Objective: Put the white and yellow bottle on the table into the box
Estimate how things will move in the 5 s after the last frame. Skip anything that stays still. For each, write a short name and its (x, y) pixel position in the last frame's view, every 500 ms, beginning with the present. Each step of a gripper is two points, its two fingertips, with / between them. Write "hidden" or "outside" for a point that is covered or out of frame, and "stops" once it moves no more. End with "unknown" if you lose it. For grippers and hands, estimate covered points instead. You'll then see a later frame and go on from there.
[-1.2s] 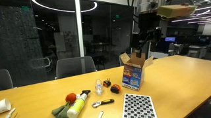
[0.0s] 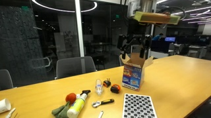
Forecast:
white and yellow spray bottle: (78, 104) (78, 104) (78, 104) (78, 104) (78, 104) (78, 104) (78, 105) (81, 104) (86, 97) (96, 75) (107, 53)
gripper: (141, 57)/(125, 58) (111, 68)/(95, 64) (94, 82)/(81, 77) (83, 98)/(69, 92) (79, 106)/(65, 101) (82, 103)/(70, 100) (86, 105)/(74, 102) (84, 106)/(75, 105) (92, 100)/(83, 98) (98, 76)/(90, 75) (111, 53)/(103, 52)

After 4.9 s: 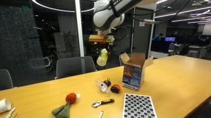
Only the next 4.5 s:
white and yellow spray bottle: (104, 56) (126, 38) (144, 36) (146, 51) (143, 61) (140, 67) hidden hidden hidden hidden
gripper: (108, 56)/(100, 55) (131, 35)/(123, 36) (152, 33)/(143, 34) (151, 52)/(143, 52) (148, 59)/(140, 60) (145, 60)/(136, 61) (144, 56)/(134, 57) (144, 42)/(132, 45) (152, 39)/(139, 42) (160, 50)/(149, 52)

